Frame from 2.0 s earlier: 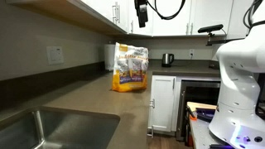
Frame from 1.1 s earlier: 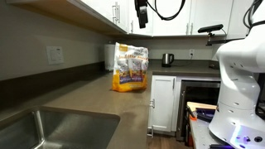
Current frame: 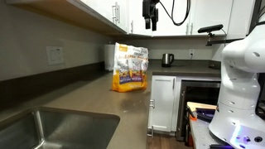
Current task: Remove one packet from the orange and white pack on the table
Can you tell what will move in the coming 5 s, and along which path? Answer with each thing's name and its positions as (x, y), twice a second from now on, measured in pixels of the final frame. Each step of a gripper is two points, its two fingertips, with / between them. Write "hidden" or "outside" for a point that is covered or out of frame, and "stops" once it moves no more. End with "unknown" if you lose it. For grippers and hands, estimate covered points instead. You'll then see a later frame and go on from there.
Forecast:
gripper: (154, 31)/(148, 29) (146, 35)/(138, 34) (141, 41)/(133, 41) (137, 47)/(128, 47) (134, 48)/(124, 48) (136, 53)/(124, 53) (139, 56)/(127, 57) (138, 59)/(126, 59) (135, 68)/(122, 69) (133, 74)/(123, 75) (128, 70)/(125, 70)

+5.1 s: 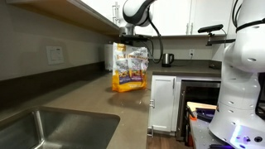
gripper: (128, 69)/(126, 69) (133, 60)/(132, 60) (137, 49)/(136, 49) (140, 41)/(138, 41) (138, 53)/(130, 53) (135, 66)/(123, 67) (133, 76)/(123, 77) (131, 67)/(127, 68) (136, 53)/(136, 53) (139, 41)/(139, 41) (140, 45)/(135, 45)

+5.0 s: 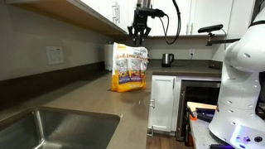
small purple snack packet: hidden hidden hidden hidden hidden hidden hidden (137, 42) (139, 36) (140, 40) (141, 44)
gripper: (140, 45)/(135, 45) (135, 58)/(125, 58) (133, 77)/(120, 78) (128, 83)/(119, 84) (129, 72)/(124, 72) (135, 60)/(131, 61) (139, 50)/(135, 51) (141, 43)/(137, 43) (143, 36)/(139, 36) (146, 35)/(143, 35) (145, 42)/(142, 42)

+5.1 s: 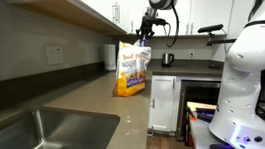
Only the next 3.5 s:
gripper: (144, 45)/(141, 45) (140, 58)/(137, 57) (136, 72)/(133, 72) (135, 77)/(132, 77) (139, 72)/(131, 73) (144, 62)/(132, 63) (148, 53)/(136, 53) (152, 42)/(140, 42)

